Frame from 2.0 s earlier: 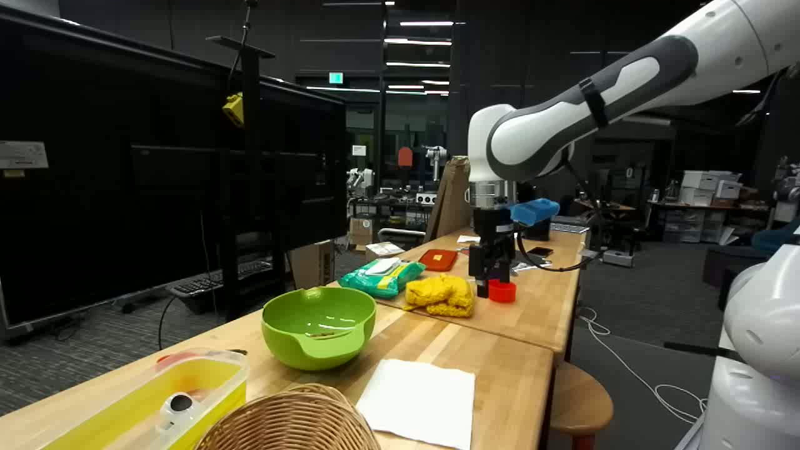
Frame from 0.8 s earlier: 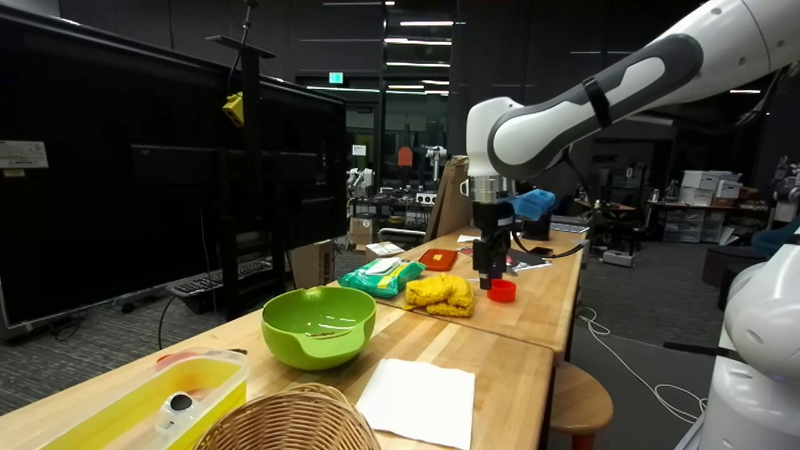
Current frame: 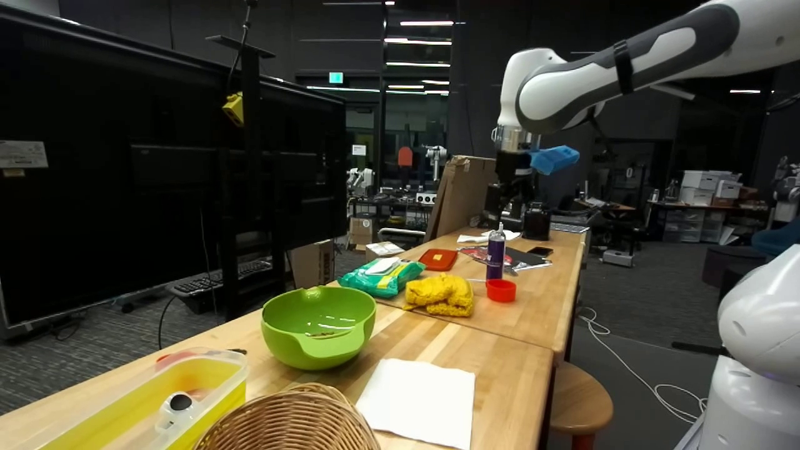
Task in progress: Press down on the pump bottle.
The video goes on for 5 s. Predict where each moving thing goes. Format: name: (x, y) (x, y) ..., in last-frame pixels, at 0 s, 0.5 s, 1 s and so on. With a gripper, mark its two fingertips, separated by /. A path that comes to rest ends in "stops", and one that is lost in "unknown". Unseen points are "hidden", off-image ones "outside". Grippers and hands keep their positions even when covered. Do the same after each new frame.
gripper: (514, 217)/(495, 228) (532, 203)/(509, 210) (537, 199)/(514, 206) (531, 198)/(516, 203) (523, 197)/(520, 198) (530, 201)/(530, 201) (526, 197)/(526, 197) (519, 207)/(519, 207) (514, 205)/(513, 205) stops

